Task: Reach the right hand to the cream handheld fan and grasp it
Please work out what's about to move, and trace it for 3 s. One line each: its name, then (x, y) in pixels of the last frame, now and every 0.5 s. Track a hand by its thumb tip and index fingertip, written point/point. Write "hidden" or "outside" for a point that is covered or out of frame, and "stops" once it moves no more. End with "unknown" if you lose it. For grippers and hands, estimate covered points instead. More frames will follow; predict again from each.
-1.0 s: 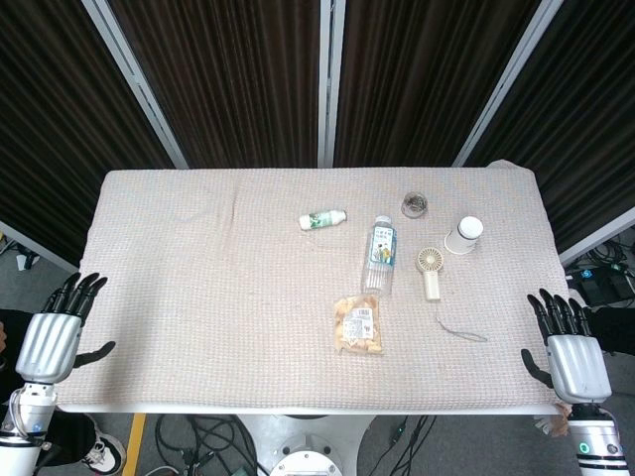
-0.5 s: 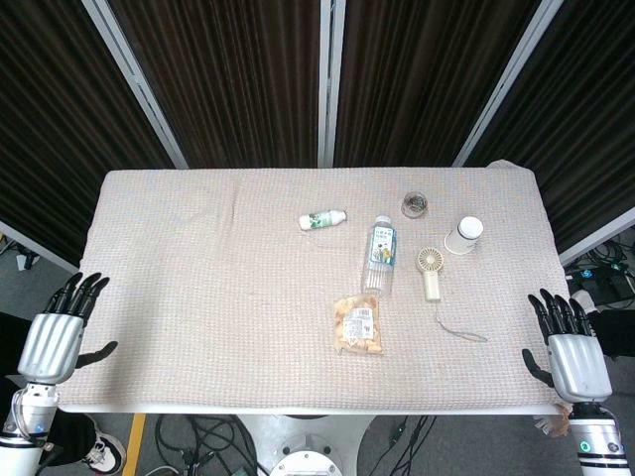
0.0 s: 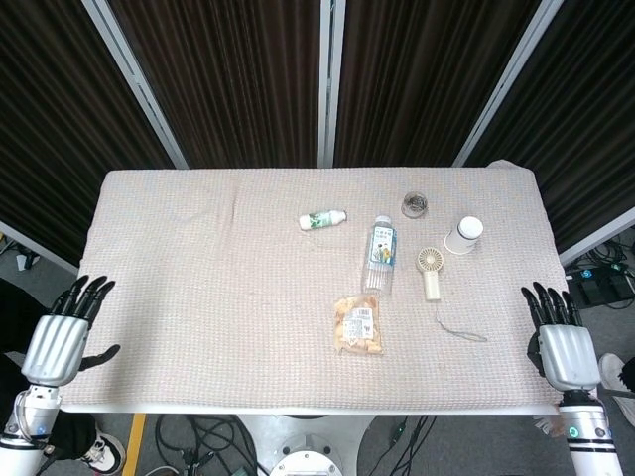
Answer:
right robot hand: (533, 340)/(524, 289) (497, 317)/(484, 273) (466, 309)/(451, 273) (448, 307)/(433, 274) stops

